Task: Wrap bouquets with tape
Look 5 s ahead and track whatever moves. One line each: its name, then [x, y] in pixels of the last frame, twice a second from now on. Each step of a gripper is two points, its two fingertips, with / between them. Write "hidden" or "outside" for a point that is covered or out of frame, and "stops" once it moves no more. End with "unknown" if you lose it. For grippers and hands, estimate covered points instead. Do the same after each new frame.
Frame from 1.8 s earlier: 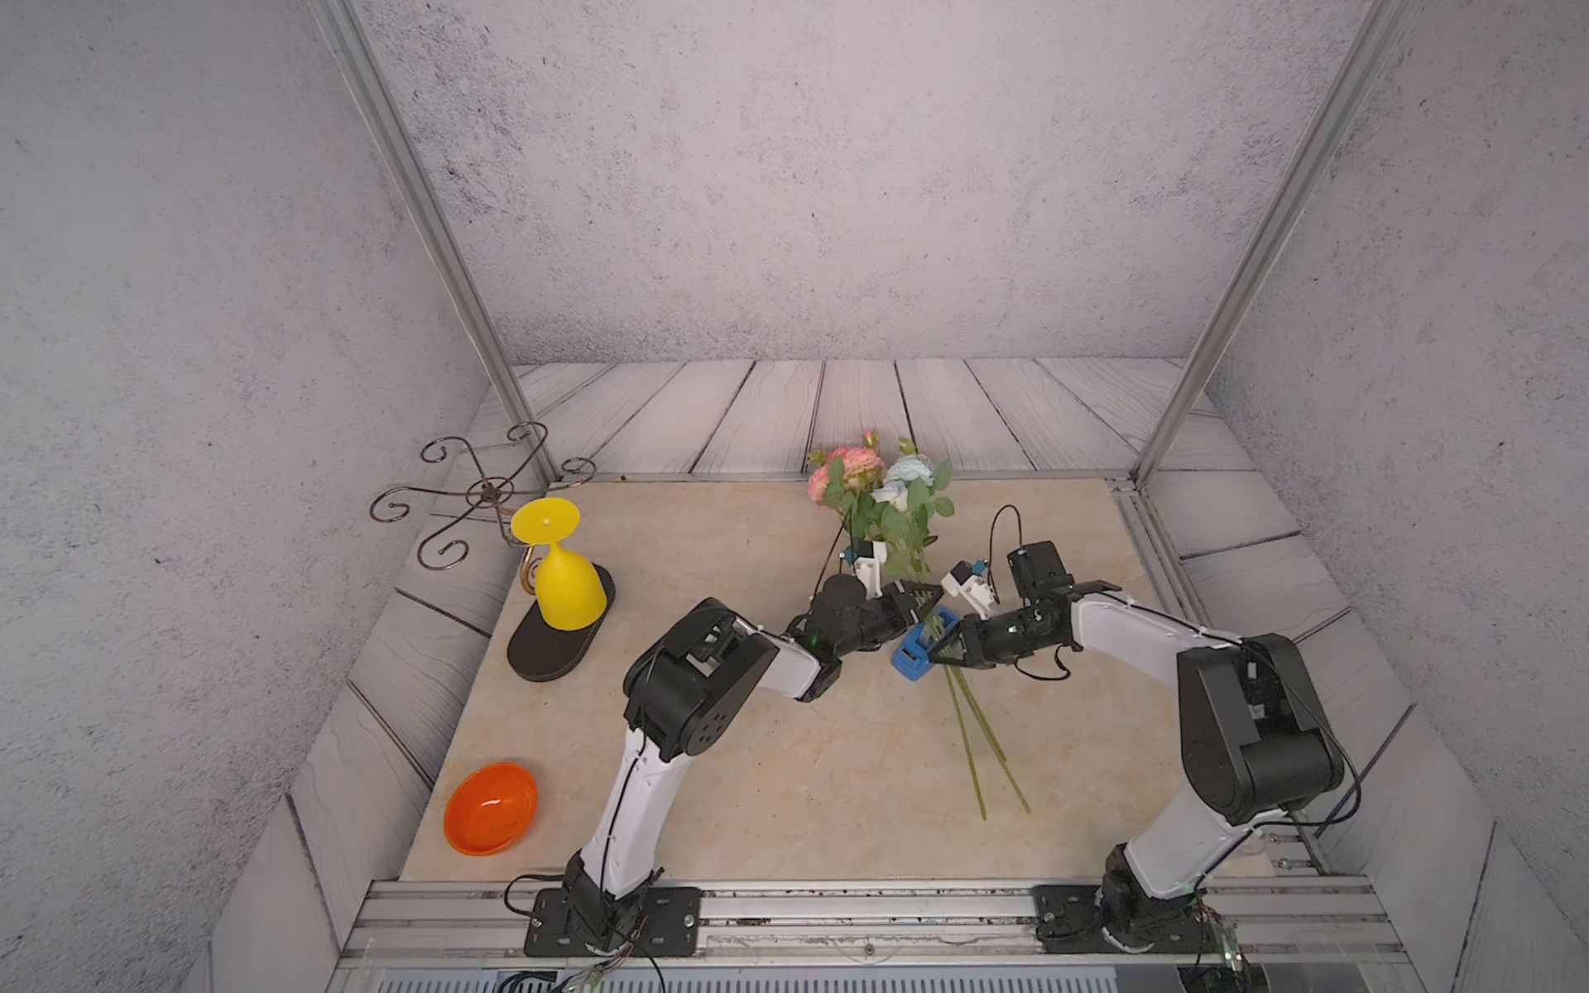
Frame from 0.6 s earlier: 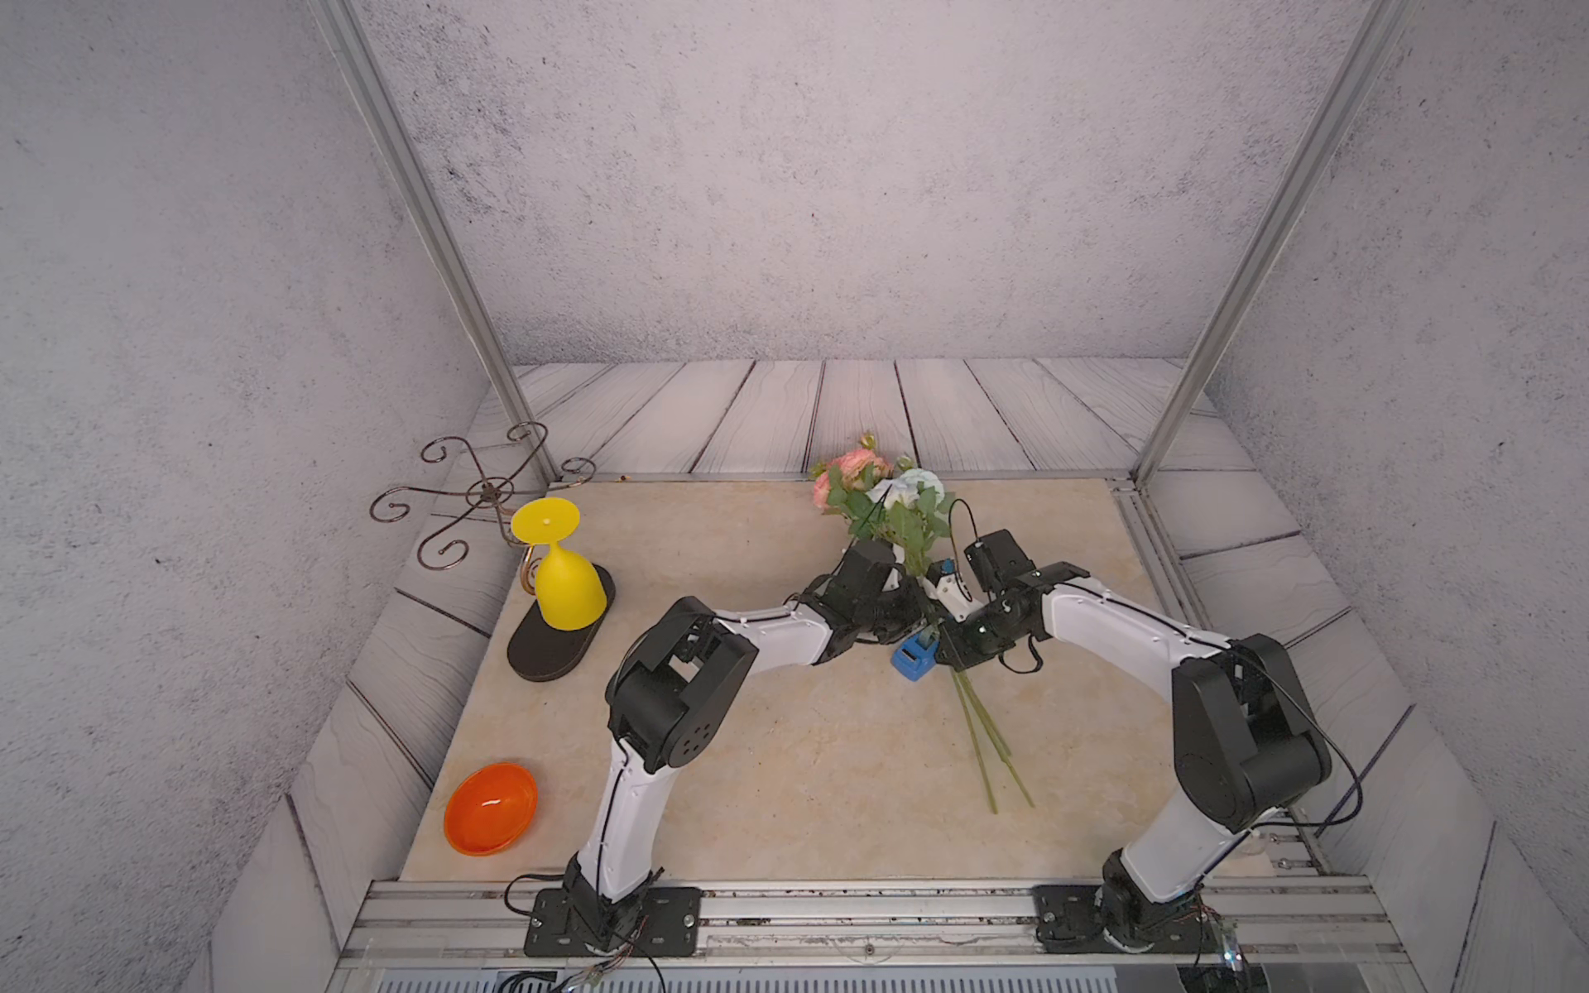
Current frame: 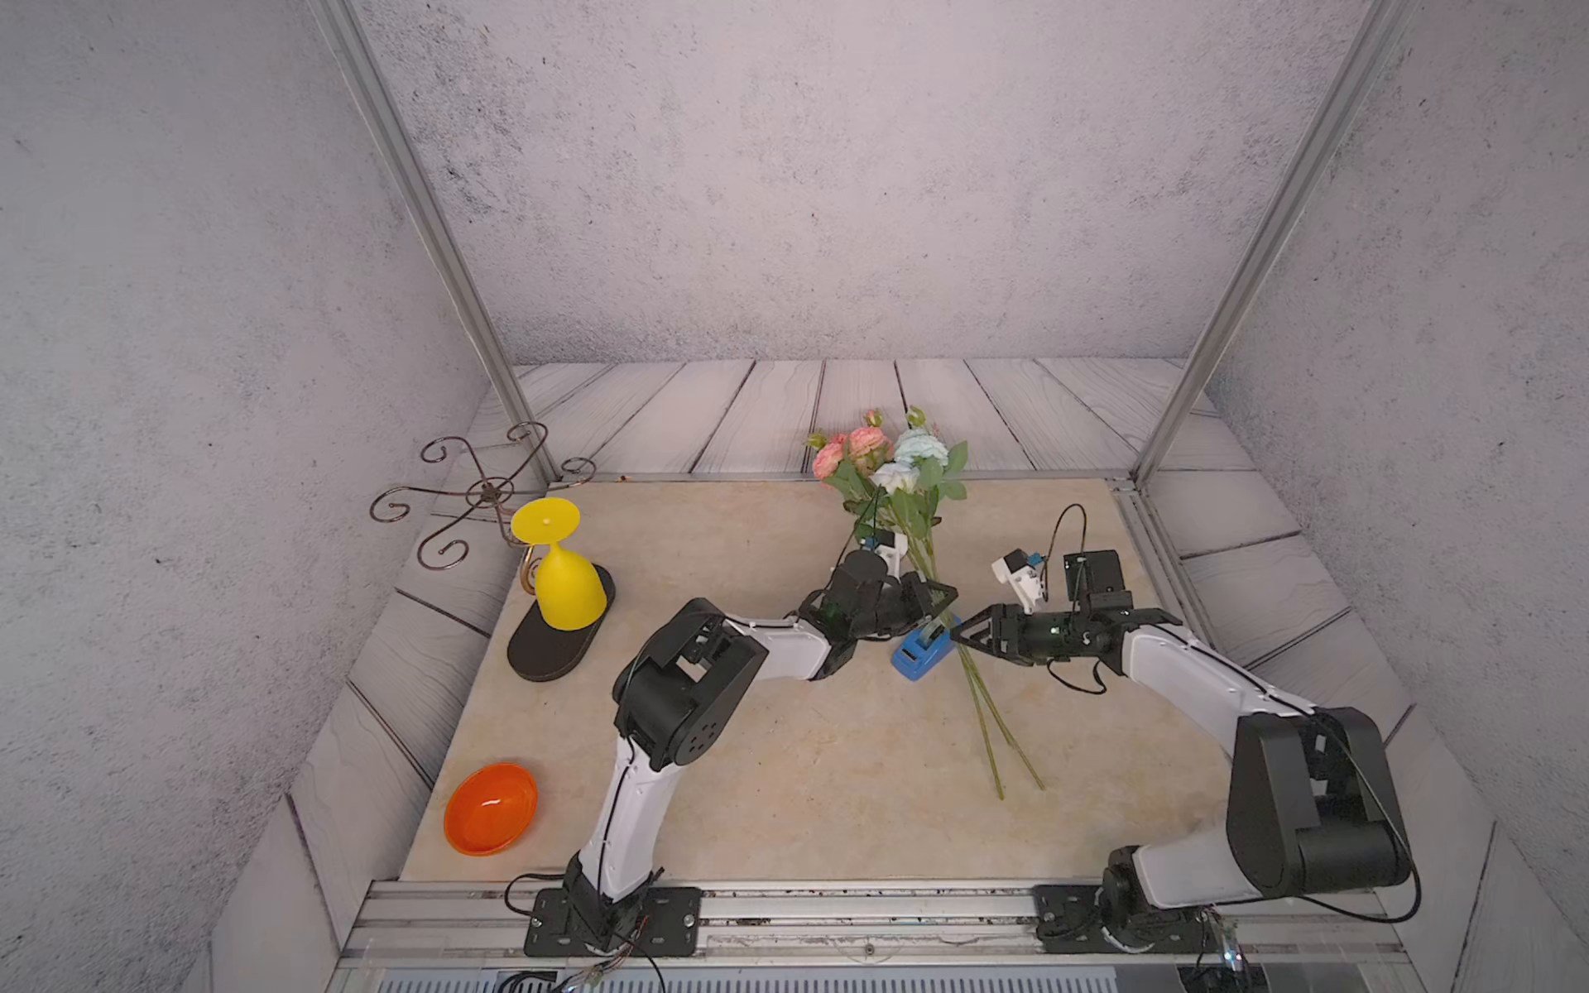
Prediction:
robot's right gripper: [951, 635]/[968, 642] [940, 626]/[954, 635] [930, 620]/[942, 623] [925, 639]/[938, 641] [928, 631]/[934, 632] [930, 635]/[933, 635] [933, 650]/[937, 649] [934, 648]/[938, 646] [933, 651]/[954, 653] [928, 648]/[938, 655] [924, 639]/[924, 640]

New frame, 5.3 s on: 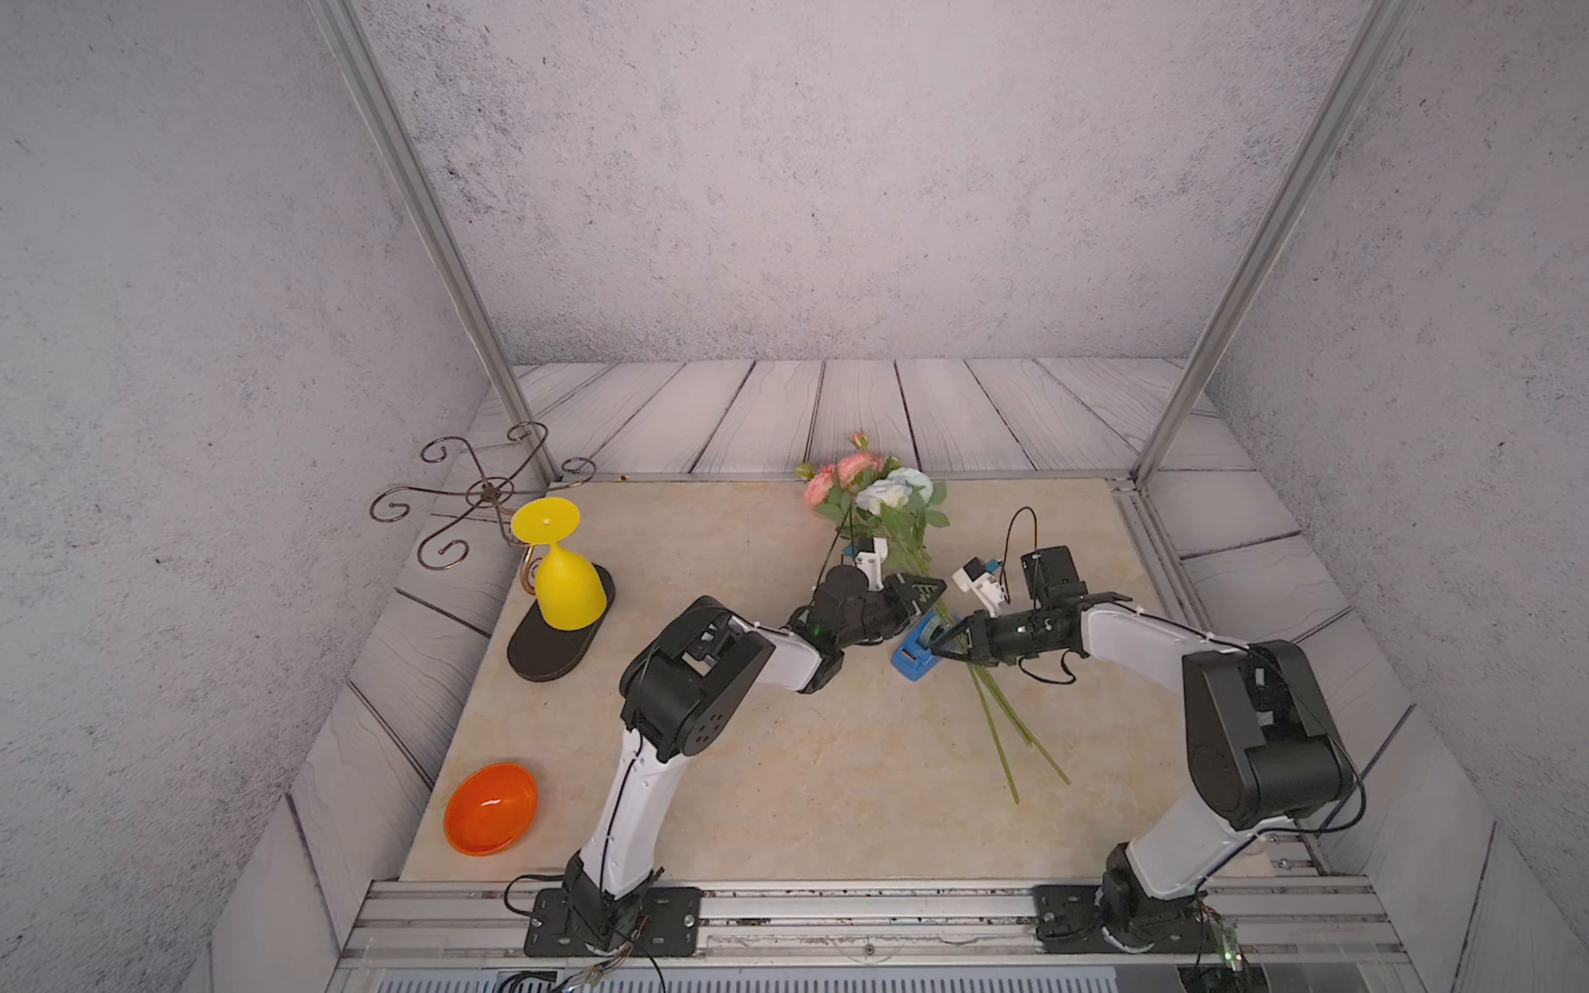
artificial flower bouquet: [919, 578] [929, 577] [931, 582] [927, 567] [917, 571] [911, 587] [905, 584] [896, 583] [880, 587] [870, 596] [860, 612]
robot's left gripper: [938, 590]/[944, 584] [944, 606]/[956, 597] [944, 606]/[946, 604] [947, 588]/[949, 586] [942, 585]/[944, 583] [935, 613]/[947, 603] [939, 608]/[940, 606] [932, 606]/[932, 605] [916, 617]/[918, 616] [904, 624]/[905, 623] [897, 639]/[899, 638]
robot's right gripper: [932, 650]/[934, 651] [942, 659]/[945, 658] [932, 664]/[957, 659] [937, 652]/[950, 661] [931, 641]/[932, 641] [933, 665]/[935, 665] [927, 677]/[939, 671] [933, 672]/[952, 676] [907, 683]/[924, 688] [904, 690]/[909, 691] [900, 705]/[903, 705]

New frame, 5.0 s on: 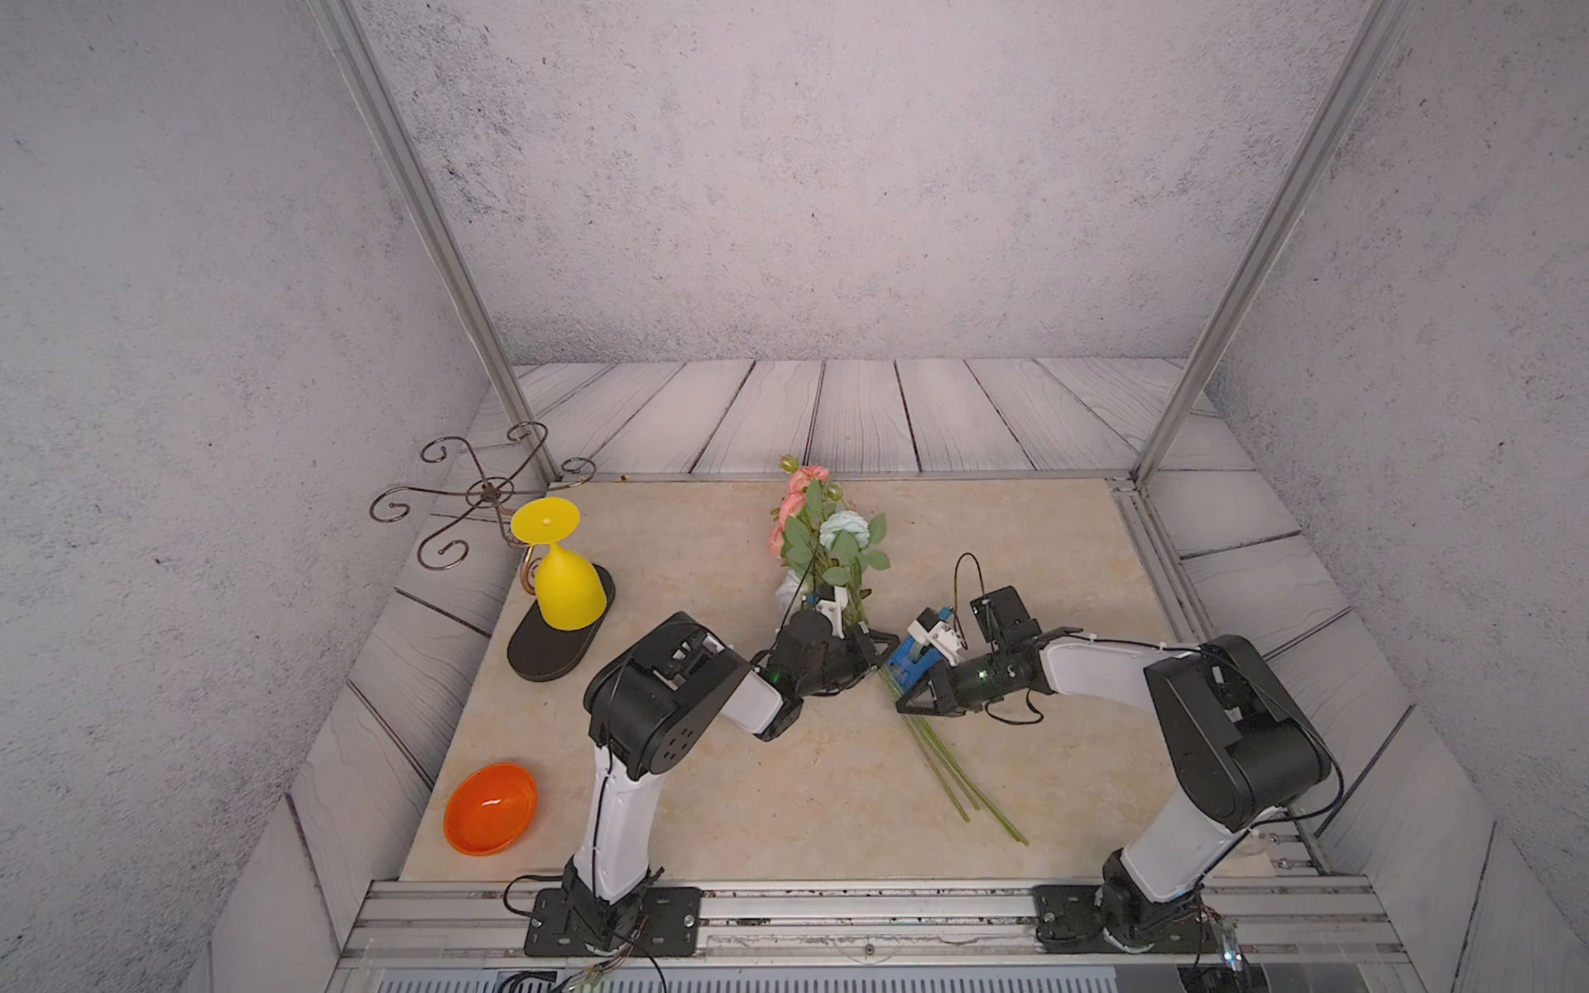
robot's right gripper: [901, 707]/[904, 707] [902, 713]/[905, 713] [905, 714]/[913, 715] [901, 711]/[918, 714] [912, 715]/[935, 715] [890, 707]/[911, 705] [880, 710]/[887, 708] [890, 708]/[893, 707] [906, 701]/[909, 699] [903, 704]/[905, 702] [908, 721]/[928, 713]

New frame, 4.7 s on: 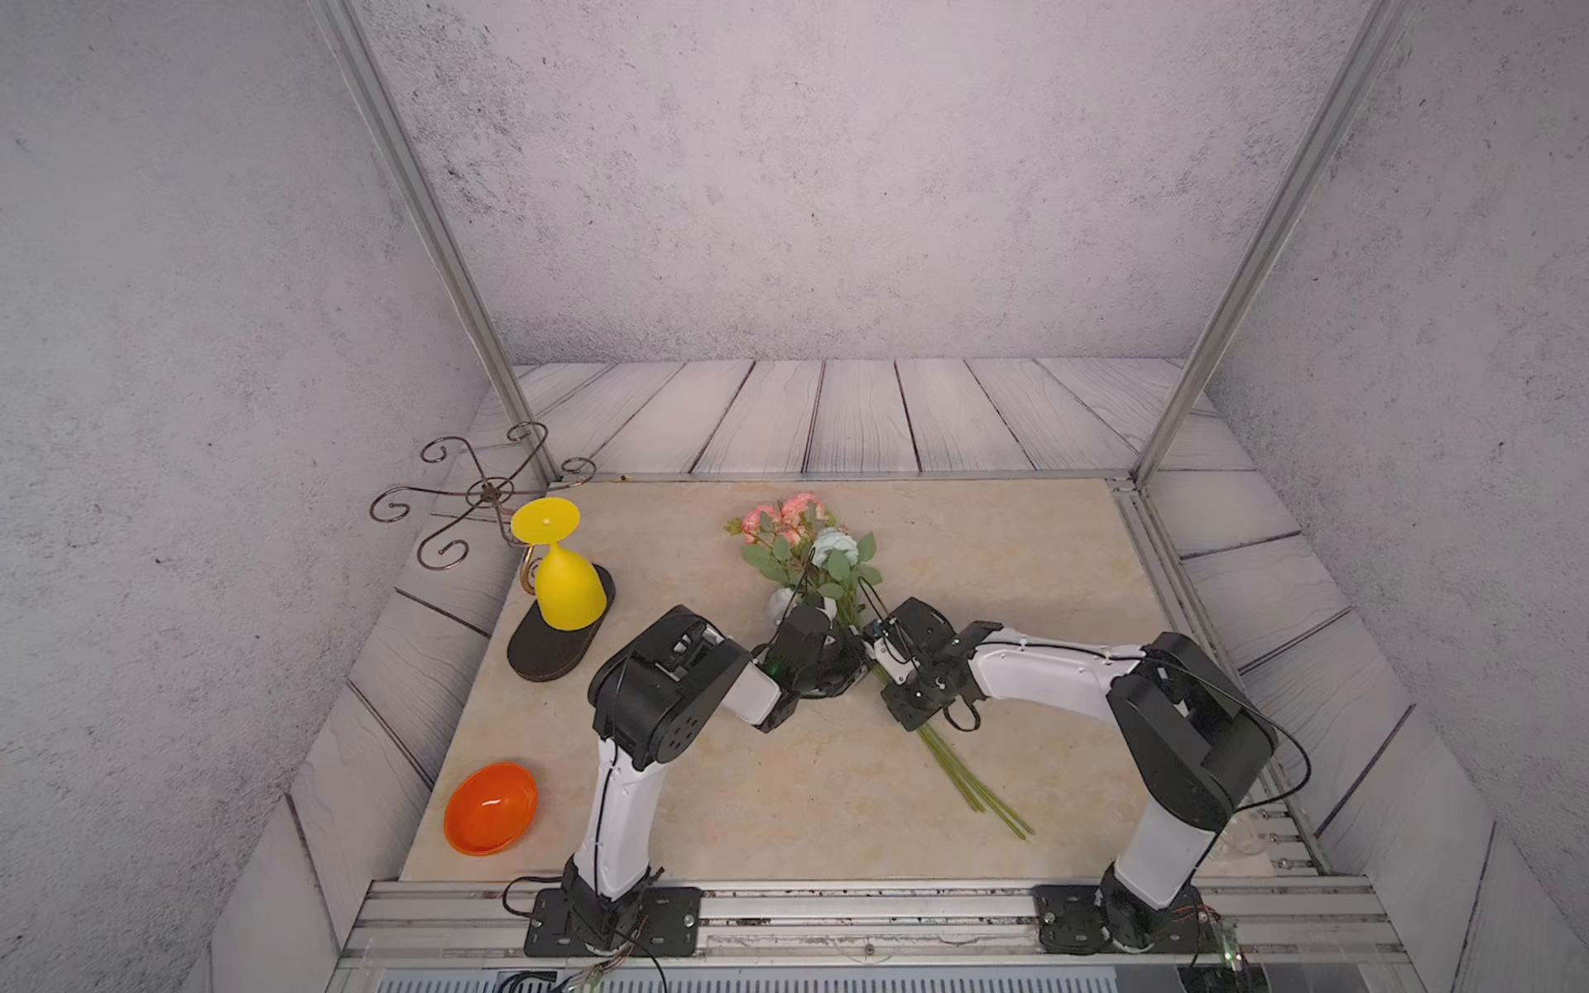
robot's right gripper: [896, 710]/[909, 699] [904, 718]/[923, 713] [890, 715]/[900, 713] [905, 714]/[907, 713] [905, 712]/[907, 711] [903, 712]/[912, 707] [925, 710]/[948, 709] [901, 704]/[919, 707] [904, 703]/[908, 703] [911, 702]/[913, 702] [918, 709]/[920, 709]

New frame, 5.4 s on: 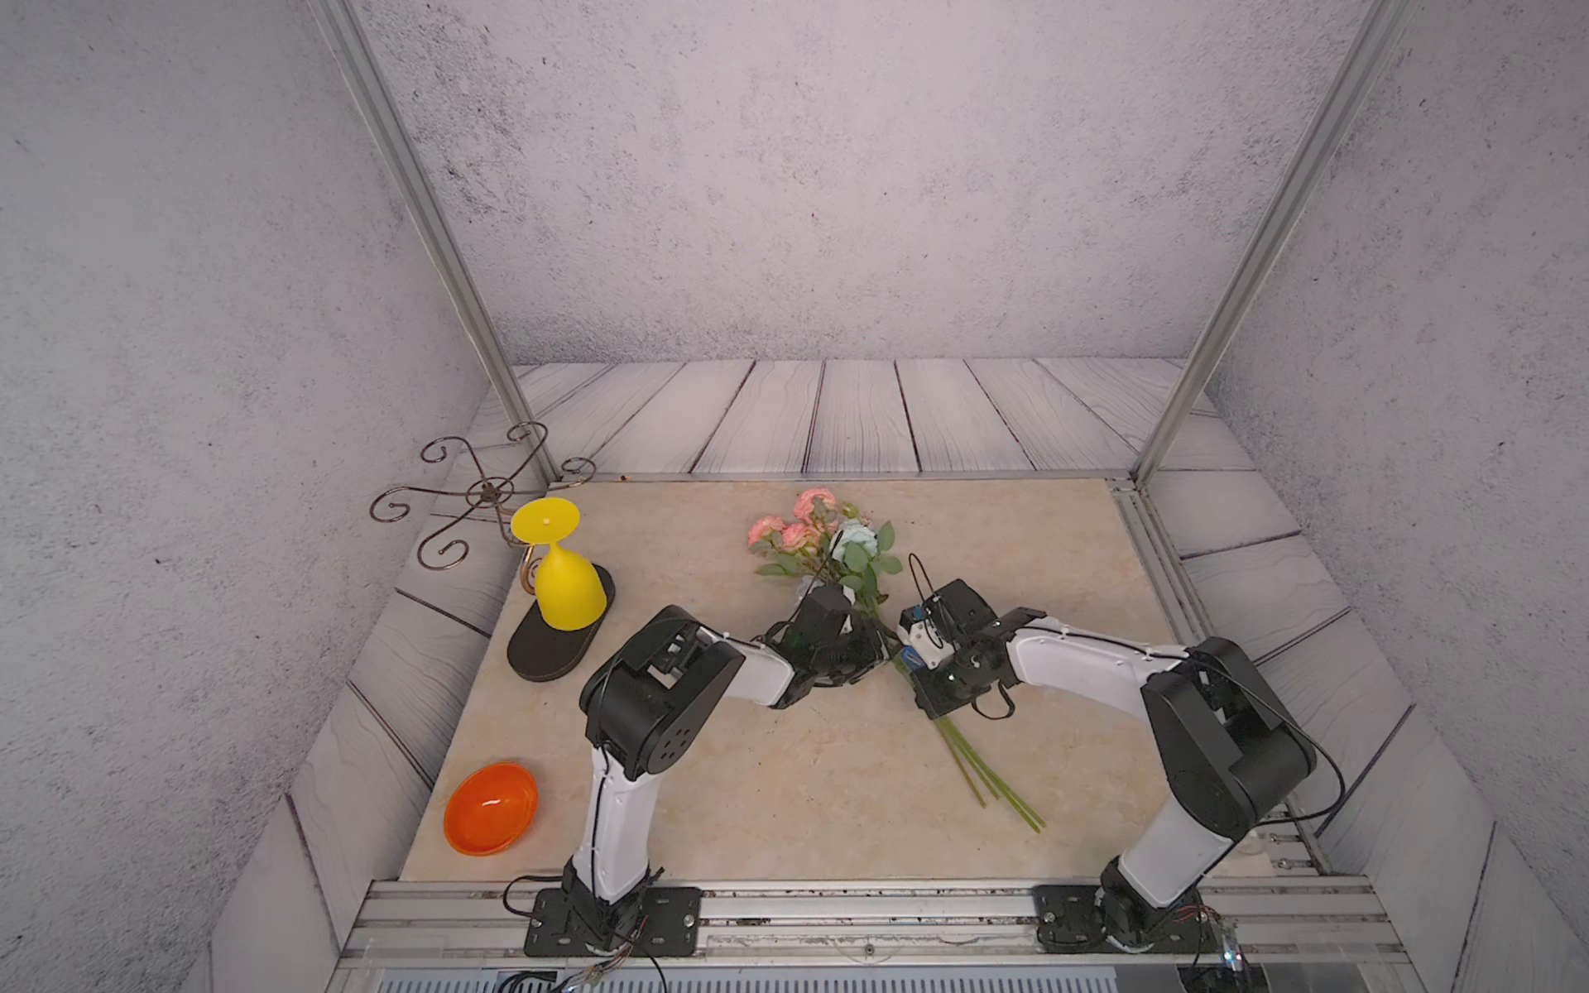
robot's right gripper: [919, 703]/[922, 702] [916, 703]/[918, 701] [928, 712]/[950, 704] [944, 673]/[975, 679] [940, 653]/[968, 658] [930, 662]/[957, 666] [932, 664]/[952, 668] [924, 659]/[941, 663] [920, 658]/[936, 662] [919, 651]/[936, 656] [922, 672]/[951, 680]

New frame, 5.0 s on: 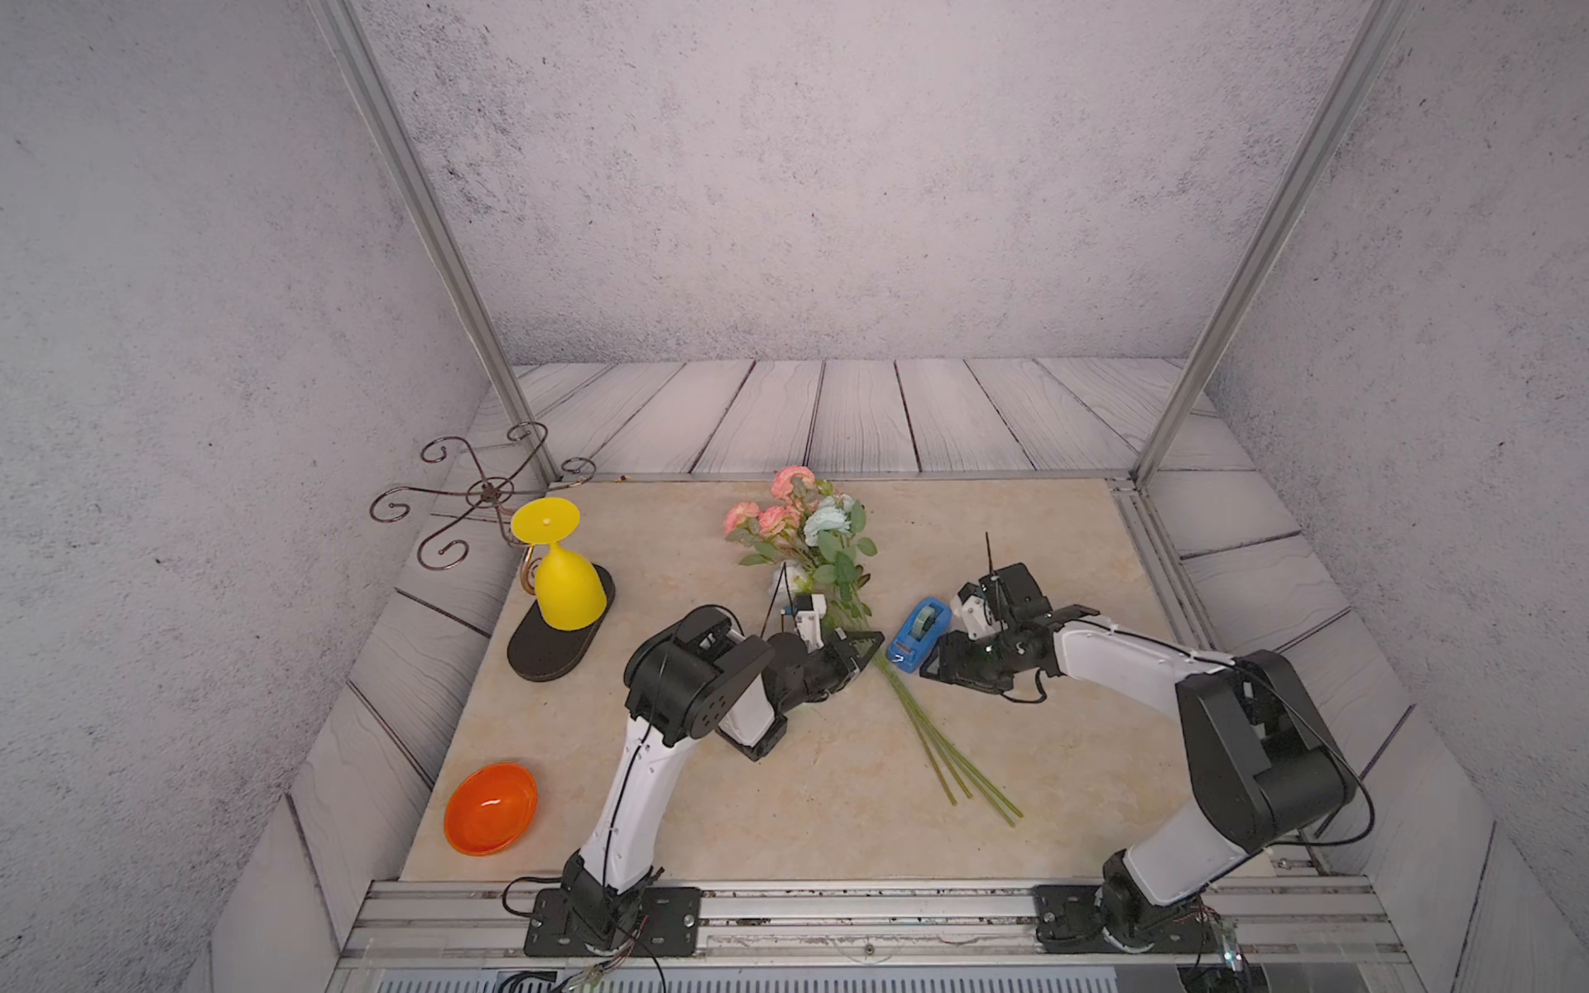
robot's right gripper: [922, 672]/[951, 680] [894, 688]/[918, 692] [893, 697]/[896, 697] [904, 693]/[905, 693] [918, 691]/[919, 690] [919, 684]/[921, 683] [913, 688]/[928, 676] [917, 686]/[940, 684] [918, 662]/[938, 666] [922, 639]/[941, 642] [913, 650]/[934, 654]

